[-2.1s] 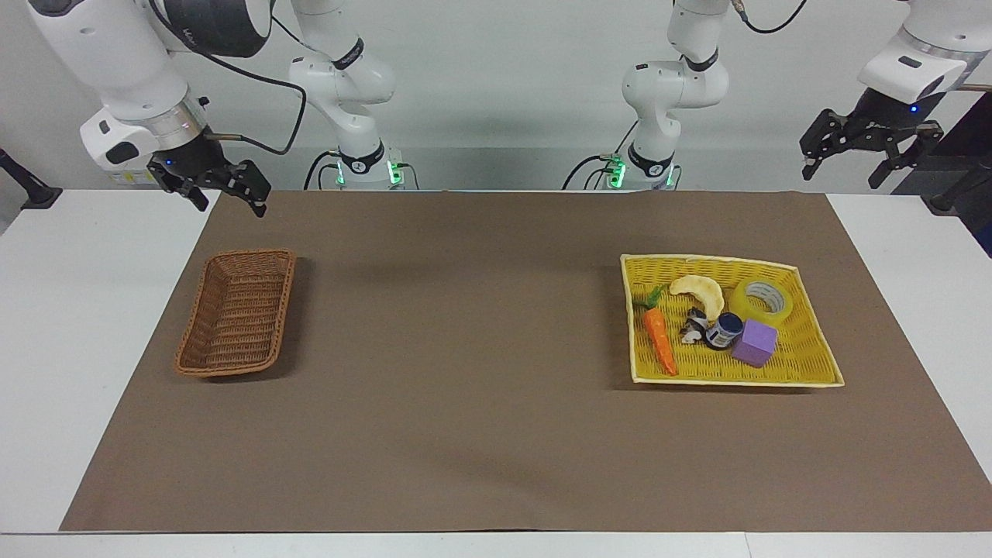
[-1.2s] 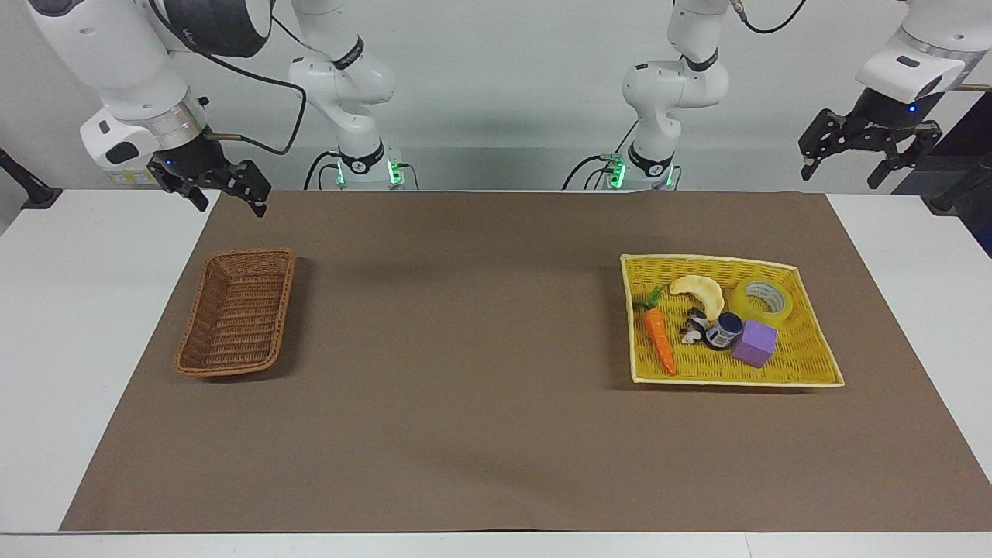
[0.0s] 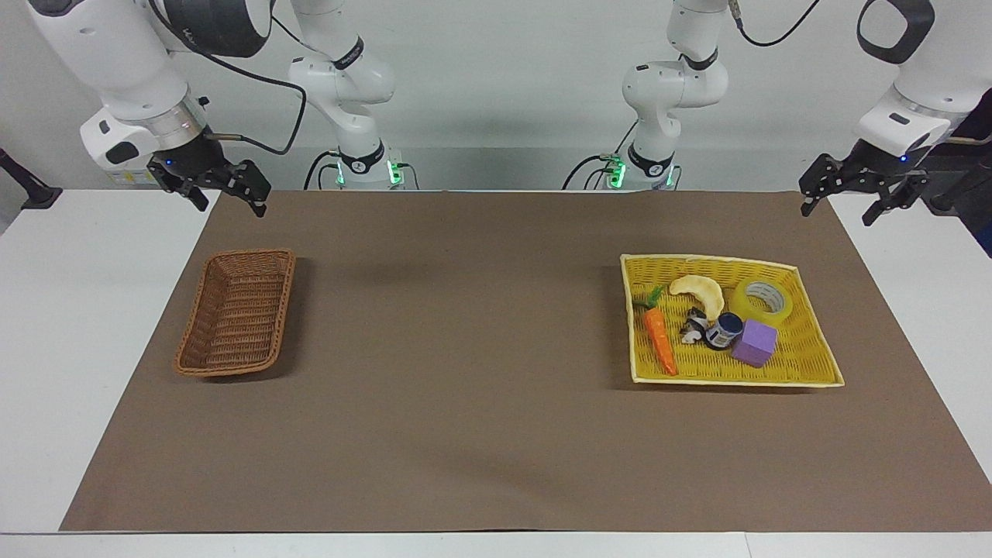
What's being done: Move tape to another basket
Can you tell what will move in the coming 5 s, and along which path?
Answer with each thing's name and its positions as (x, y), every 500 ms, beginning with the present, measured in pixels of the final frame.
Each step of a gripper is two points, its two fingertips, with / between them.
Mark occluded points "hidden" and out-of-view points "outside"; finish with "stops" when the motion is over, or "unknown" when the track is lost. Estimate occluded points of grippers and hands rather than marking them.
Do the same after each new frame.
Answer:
yellow tape roll: (761, 301) (761, 301) (761, 301) (761, 301) (761, 301) (762, 301) (772, 304) (747, 290) (680, 287) (609, 286) (550, 294)
robot's left gripper: (808, 213)/(865, 221) (776, 257)/(827, 265) (759, 274)/(806, 283) (759, 293)/(803, 305) (770, 301)/(807, 314) (772, 318)/(793, 326) (798, 316)/(809, 320) (773, 296)/(785, 300) (695, 296)/(706, 298) (629, 291)/(639, 292) (563, 300)/(573, 301)
robot's right gripper: (207, 206)/(260, 212) (207, 206)/(260, 212) (207, 206)/(260, 212) (208, 206)/(262, 211) (207, 205)/(261, 211) (210, 203)/(263, 208) (213, 203)/(266, 208) (234, 210)/(284, 212) (285, 218)/(328, 210) (344, 246)/(381, 229) (413, 273)/(448, 256)

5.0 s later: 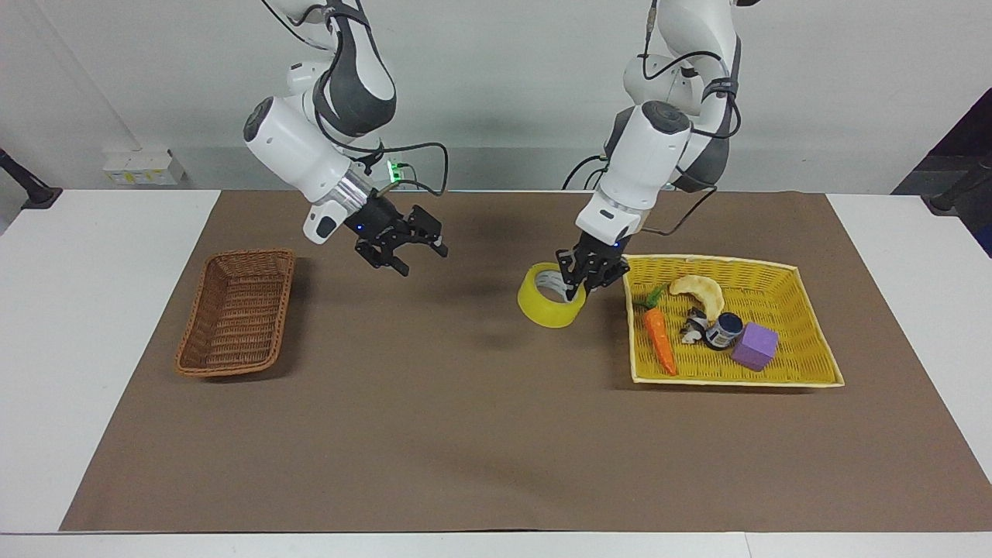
yellow tape roll: (552, 295) (527, 290) (521, 287) (522, 288) (525, 290) (527, 290) (527, 290) (529, 292) (522, 295) (484, 298) (417, 297)
robot's left gripper: (568, 299)/(578, 300) (544, 295)/(554, 296) (538, 292)/(548, 293) (538, 293)/(548, 294) (543, 295)/(553, 296) (544, 295)/(554, 296) (544, 295)/(554, 296) (539, 294)/(557, 295) (527, 286)/(570, 291) (547, 277)/(590, 281) (625, 275)/(672, 278)
robot's right gripper: (410, 272)/(446, 254) (437, 291)/(471, 271) (458, 296)/(494, 274) (474, 304)/(510, 284) (497, 301)/(519, 289) (497, 302)/(520, 289) (498, 301)/(520, 289) (499, 299)/(520, 288) (498, 296)/(520, 286) (458, 300)/(480, 291) (382, 300)/(405, 294)

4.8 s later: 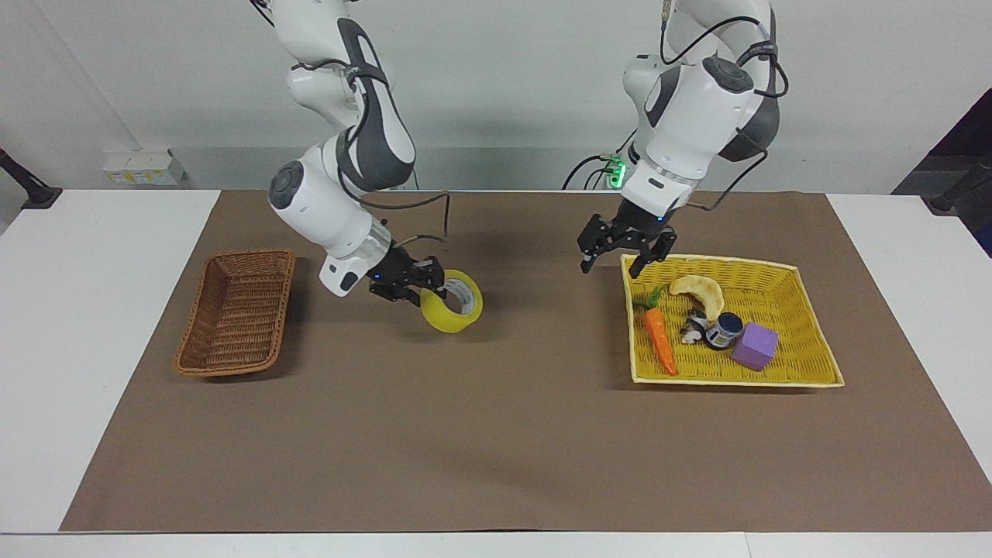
yellow tape roll: (451, 301) (370, 291) (286, 280) (231, 272) (244, 285) stops
robot's left gripper: (589, 272)/(633, 277) (673, 266)/(724, 269) (783, 213)/(844, 219) (799, 194)/(859, 201) (794, 181)/(854, 188) stops
robot's right gripper: (419, 302)/(442, 295) (340, 292)/(366, 288) (256, 272)/(284, 273) (196, 258)/(222, 262) (196, 272)/(237, 278) (162, 279)/(214, 287) (188, 235)/(247, 240) (228, 227)/(288, 231) (217, 224)/(275, 227) (217, 224)/(276, 227) (199, 218)/(257, 223)

